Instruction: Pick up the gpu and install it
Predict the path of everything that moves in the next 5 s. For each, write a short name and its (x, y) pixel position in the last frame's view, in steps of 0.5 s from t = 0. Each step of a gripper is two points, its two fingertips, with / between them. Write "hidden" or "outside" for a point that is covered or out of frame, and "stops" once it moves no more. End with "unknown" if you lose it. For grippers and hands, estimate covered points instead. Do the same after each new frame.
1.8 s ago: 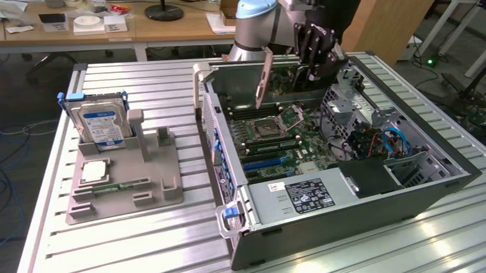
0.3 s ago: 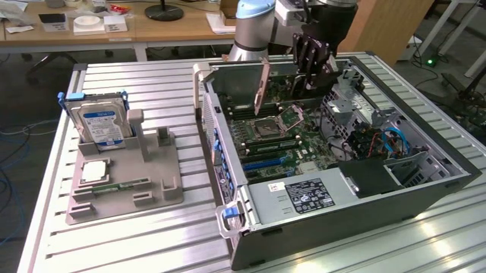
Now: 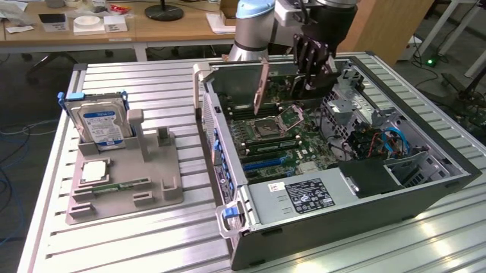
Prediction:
graphics card with metal bracket: (294, 87) (292, 90) (291, 94) (290, 98) (288, 102) (285, 105) (283, 109) (282, 112) (281, 115) (279, 119) (279, 121)
gripper: (299, 90)/(303, 96) (298, 93)/(302, 99) (296, 96)/(299, 102) (296, 101)/(299, 107) (291, 104)/(295, 110) (291, 107)/(294, 113) (289, 111)/(293, 118) (286, 115)/(289, 121) (286, 119)/(289, 125) (285, 121)/(287, 127) (285, 123)/(288, 130)

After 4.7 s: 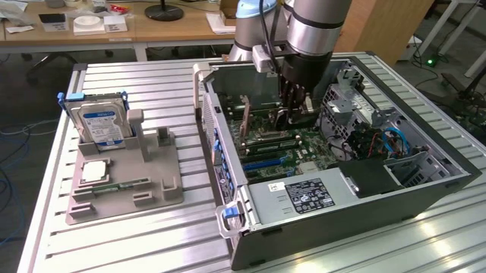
graphics card with metal bracket: (279, 120) (279, 122) (279, 125) (279, 127) (276, 129) (274, 132) (273, 134) (272, 137) (271, 139) (270, 141) (269, 143)
gripper: (285, 122)/(288, 128) (285, 124)/(288, 131) (283, 126)/(286, 133) (285, 129)/(288, 136) (283, 131)/(286, 137) (281, 133)/(283, 140) (279, 136)/(282, 143) (279, 138)/(281, 144) (279, 140)/(282, 146) (278, 142)/(281, 149) (276, 144)/(279, 151)

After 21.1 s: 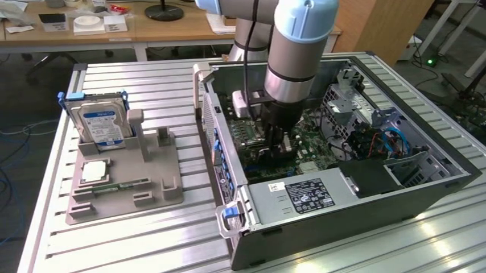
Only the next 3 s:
gripper: (268, 151)/(271, 160) (270, 145)/(274, 154) (272, 138)/(276, 147) (273, 136)/(276, 144) (274, 140)/(275, 141) stops

